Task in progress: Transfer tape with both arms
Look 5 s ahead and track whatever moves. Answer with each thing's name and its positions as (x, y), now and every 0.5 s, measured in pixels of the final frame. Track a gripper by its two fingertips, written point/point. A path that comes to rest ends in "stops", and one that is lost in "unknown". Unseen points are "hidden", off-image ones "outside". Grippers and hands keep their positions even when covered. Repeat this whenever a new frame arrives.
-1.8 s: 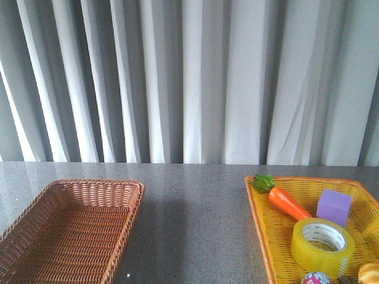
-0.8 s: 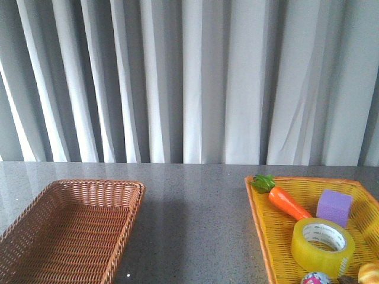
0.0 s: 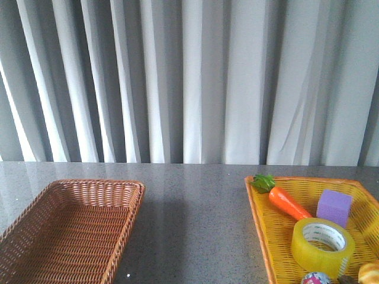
yellow tape roll: (323, 247) (323, 247) (323, 247) (323, 247) (323, 247) (323, 247) (323, 247) (327, 237) (293, 210) (218, 190) (209, 215)
toy carrot: (284, 201) (284, 201) (284, 201) (284, 201) (284, 201) (284, 201) (285, 201) (292, 201) (301, 201) stops
purple cube: (334, 209) (334, 209) (334, 209) (334, 209) (334, 209) (334, 209) (335, 209) (341, 210) (349, 212) stops
small colorful can: (316, 282) (316, 282) (316, 282) (316, 282) (316, 282) (316, 282) (316, 282) (312, 279) (307, 276) stops
robot's right gripper: outside outside outside outside (342, 198)/outside (330, 241)/(363, 239) (326, 240)/(351, 238) (344, 243)/(354, 243) (325, 172)/(335, 172) (221, 191)/(230, 189) (209, 245)/(218, 242)

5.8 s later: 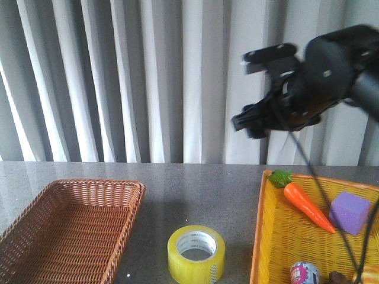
yellow tape roll: (196, 255) (196, 255) (196, 255) (196, 255) (196, 255) (196, 255) (195, 256) (185, 242) (147, 177) (41, 155) (67, 220)
robot's left gripper: outside outside outside/(16, 167) (137, 154)/(164, 159) (174, 228)/(199, 234) (163, 238)/(188, 245) (166, 248)/(185, 253) (170, 246)/(178, 248) (126, 161)/(135, 164) (10, 149)/(22, 150) (44, 215)/(54, 216)
robot's right gripper: (253, 131)/(280, 124) outside outside stops

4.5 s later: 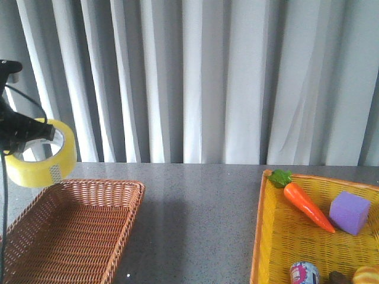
yellow tape roll: (41, 153) (67, 220) (70, 232) (71, 239) stops
robot's left gripper: (11, 148)/(23, 148) (44, 214)/(53, 215) (49, 234)/(59, 235) (53, 181)/(74, 182) outside outside outside outside outside outside outside

